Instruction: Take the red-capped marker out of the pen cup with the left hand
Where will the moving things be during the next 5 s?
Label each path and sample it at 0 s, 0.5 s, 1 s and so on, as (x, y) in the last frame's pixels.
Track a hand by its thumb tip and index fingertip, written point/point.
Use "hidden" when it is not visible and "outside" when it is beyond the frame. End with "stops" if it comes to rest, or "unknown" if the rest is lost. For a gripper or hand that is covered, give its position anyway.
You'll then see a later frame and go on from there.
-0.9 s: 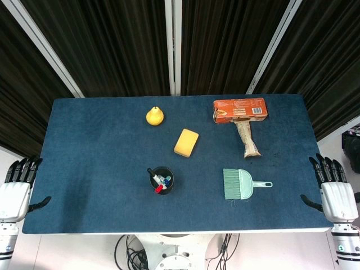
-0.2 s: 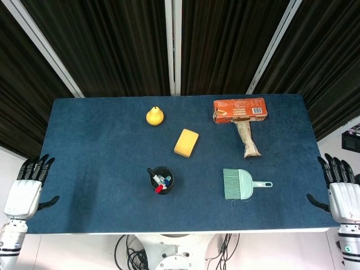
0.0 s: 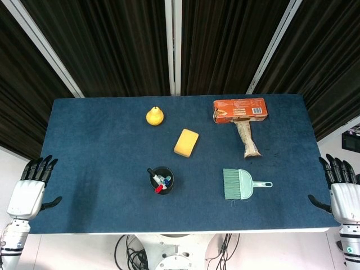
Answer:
left robot hand: (62, 197)/(57, 159) (87, 189)/(91, 154) (124, 188)/(138, 159) (149, 192)/(164, 167) (154, 189)/(172, 167) (155, 188)/(172, 168) (159, 189)/(174, 169) (164, 191)/(177, 172) (166, 191)/(177, 175) (166, 191)/(175, 177) (166, 191)/(173, 180)

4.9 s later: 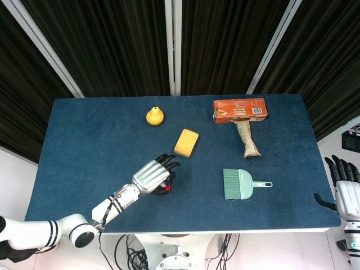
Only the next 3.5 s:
red-capped marker: (168, 183) (168, 184) (166, 181) (156, 169) (129, 146) (104, 137) (114, 151) (123, 157)
blue-capped marker: (164, 180) (164, 180) (162, 177) (159, 174) stops
left robot hand: (166, 191)/(173, 179) (165, 192)/(172, 182) (162, 189)/(168, 178) (151, 178)/(157, 167) (125, 155)/(128, 144) (103, 144)/(103, 135) (103, 155)/(102, 133) (81, 176)/(80, 143)
right robot hand: (314, 194)/(325, 157) (314, 194)/(326, 158) (314, 194)/(325, 158) (314, 194)/(325, 157) (313, 193)/(325, 157) (312, 193)/(323, 157) (311, 192)/(322, 157) (307, 194)/(315, 159)

